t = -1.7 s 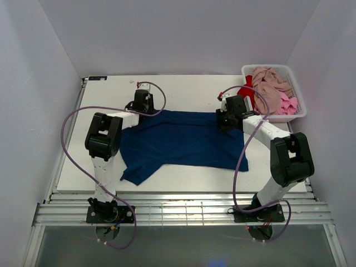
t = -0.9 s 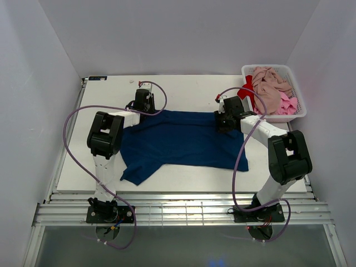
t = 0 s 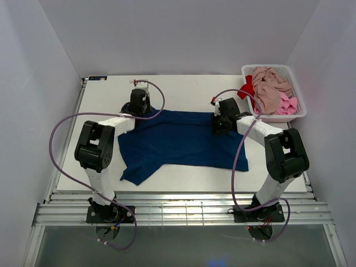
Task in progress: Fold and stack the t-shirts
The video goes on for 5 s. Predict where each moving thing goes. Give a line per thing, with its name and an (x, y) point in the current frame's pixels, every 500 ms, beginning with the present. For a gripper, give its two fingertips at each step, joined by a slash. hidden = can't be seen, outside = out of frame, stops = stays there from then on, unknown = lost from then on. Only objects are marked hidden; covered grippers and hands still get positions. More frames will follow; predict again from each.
robot's left gripper: (145, 105)/(149, 105) (147, 115)/(154, 115) (150, 107)/(157, 107) (149, 107)/(156, 107) (148, 105)/(155, 105) (151, 105)/(151, 105) (145, 109)/(145, 109) (149, 124)/(149, 124) (150, 136)/(150, 136) (151, 146)/(156, 146) (157, 139)/(158, 139)
robot's right gripper: (212, 133)/(216, 132) (211, 132)/(215, 131) (212, 133)/(215, 132) (211, 137)/(215, 136) (211, 137)/(215, 136) (211, 136)/(214, 135) (210, 136)/(213, 135) (209, 136)/(212, 135) (208, 139)/(212, 138) (208, 141)/(211, 140) (210, 132)/(213, 131)

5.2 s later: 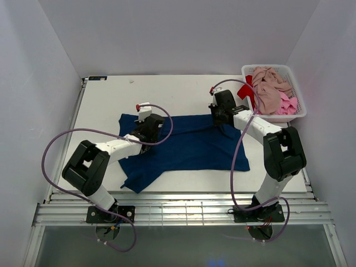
navy blue t-shirt: (179, 147) (179, 147) (178, 141) (176, 133) (176, 129) (175, 129) (175, 129) (175, 128) stops
robot's left gripper: (146, 127)/(146, 127) (133, 129)/(133, 129) (125, 128)/(125, 128) (125, 119)/(125, 119) (127, 113)/(127, 113) (129, 112)/(129, 112) (132, 117)/(132, 117) (129, 117)/(129, 117) (133, 111)/(133, 111) (139, 111)/(150, 107) (134, 154)/(146, 150)
robot's right gripper: (215, 121)/(216, 121) (229, 121)/(229, 121) (230, 120)/(231, 120) (234, 108)/(234, 108) (237, 108)/(239, 107) (231, 105)/(234, 105) (228, 112)/(231, 112) (235, 111)/(238, 111) (237, 105)/(241, 105) (224, 100)/(233, 98) (212, 135)/(220, 132)

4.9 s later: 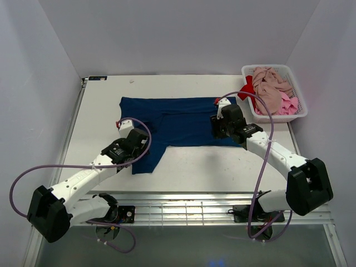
navy blue t-shirt: (176, 126) (176, 126) (176, 126) (176, 126) (176, 126) (177, 125) (176, 124) (174, 122) (172, 120) stops
robot's left gripper: (134, 152)/(146, 148) (144, 170)/(156, 168) (145, 166)/(157, 165) (148, 167)/(151, 167) (150, 164)/(153, 164) (155, 156)/(158, 156) (152, 148)/(157, 148) (147, 134)/(152, 134) (147, 119)/(151, 119) (144, 150)/(154, 151) (149, 154)/(159, 155)
robot's right gripper: (212, 132)/(220, 130) (212, 141)/(220, 139) (215, 142)/(223, 140) (225, 142)/(235, 141) (237, 141)/(247, 141) (239, 142)/(248, 142) (242, 140)/(243, 140) (241, 127)/(241, 127) (236, 115)/(236, 115) (235, 117)/(236, 117) (235, 120)/(235, 120)

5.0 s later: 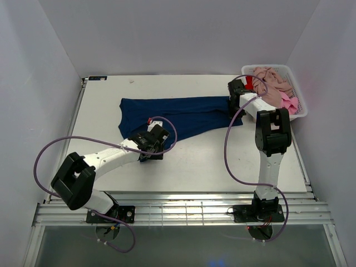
navy blue t-shirt: (172, 120) (172, 120) (172, 120) (172, 120) (172, 120) (172, 120) (173, 119) (175, 118) (175, 115) (177, 114) (178, 113)
robot's left gripper: (149, 154)/(159, 155) (150, 150)/(159, 151) (149, 143)/(152, 143) (139, 124)/(143, 123) (143, 139)/(153, 140) (145, 149)/(151, 149) (144, 146)/(144, 146) (134, 126)/(134, 126) (126, 114)/(126, 114) (129, 100)/(129, 100) (132, 90)/(132, 90)
robot's right gripper: (235, 120)/(235, 120) (235, 120)/(235, 120) (235, 120)/(235, 120) (235, 114)/(235, 114) (235, 114)/(235, 114) (235, 116)/(235, 116) (235, 116)/(235, 116) (235, 115)/(235, 115) (235, 104)/(235, 104) (233, 107)/(233, 107) (233, 106)/(233, 106)

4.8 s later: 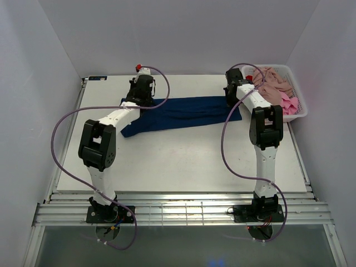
robot's left gripper: (130, 92)/(130, 92) (133, 90)/(133, 90) (133, 75)/(136, 76) (131, 84)/(136, 85) (120, 101)/(130, 101) (120, 119)/(129, 118) (121, 121)/(129, 119) (122, 120)/(127, 119) (125, 125)/(127, 124) (123, 124)/(129, 123) (127, 123)/(127, 123)
robot's right gripper: (233, 107)/(233, 107) (233, 106)/(233, 106) (233, 106)/(234, 106) (232, 107)/(235, 107) (230, 107)/(234, 106) (229, 113)/(233, 112) (227, 113)/(231, 112) stops

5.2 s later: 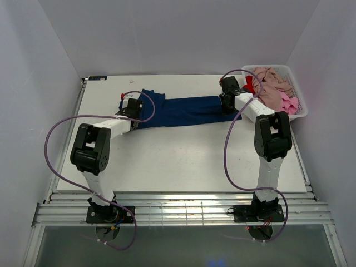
robot's left gripper: (127, 125)/(127, 125) (128, 125)/(128, 125) (129, 138)/(129, 138) (125, 139)/(129, 138) (127, 133)/(134, 132) (127, 135)/(135, 133) (126, 135)/(133, 133) (125, 135)/(132, 133) (123, 135)/(130, 134) (120, 137)/(127, 135) (120, 125)/(128, 123)
robot's right gripper: (226, 114)/(230, 113) (226, 114)/(231, 113) (226, 115)/(231, 114) (221, 115)/(226, 114) (201, 114)/(207, 111) (193, 119)/(198, 116) (191, 123)/(197, 120) (193, 123)/(193, 123) (193, 125)/(193, 125) (195, 129)/(197, 127) (203, 113)/(208, 111)

